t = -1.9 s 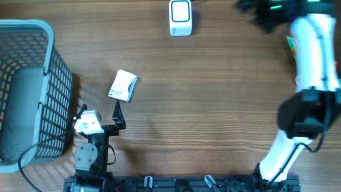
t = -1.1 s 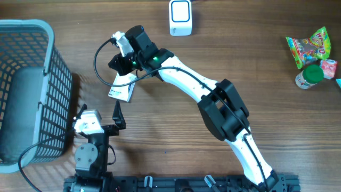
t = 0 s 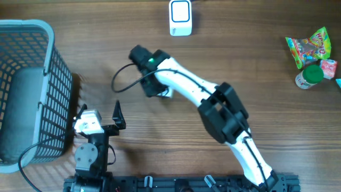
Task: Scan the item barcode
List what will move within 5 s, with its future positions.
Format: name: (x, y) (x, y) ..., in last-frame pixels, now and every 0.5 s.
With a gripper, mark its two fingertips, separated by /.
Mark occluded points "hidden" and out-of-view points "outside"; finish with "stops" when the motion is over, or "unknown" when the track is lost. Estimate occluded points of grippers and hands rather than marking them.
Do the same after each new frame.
white and blue packet: (163, 85) (179, 82) (179, 82) (179, 82) (173, 90) (154, 74) (154, 64) (159, 58) (167, 39) (176, 20) (183, 5)
robot's right gripper: (156, 91)/(156, 91) (158, 71)/(183, 64) (165, 69)/(188, 72) (169, 75)/(192, 78) (167, 86)/(179, 86) (146, 70)/(149, 72) (143, 64)/(145, 67) (154, 50)/(162, 49) outside outside (171, 3)/outside

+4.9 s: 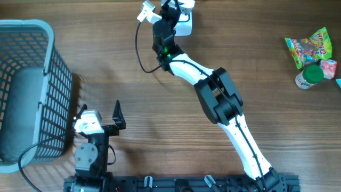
white and blue packet: (183, 5) hidden hidden (333, 88) (319, 99) stops
robot's right gripper: (171, 2)/outside outside (330, 28)/outside (332, 87)/(340, 96) outside (318, 85)/(335, 112) (276, 112)/(324, 103) (248, 100)/(279, 89) (243, 97)/(268, 95) stops

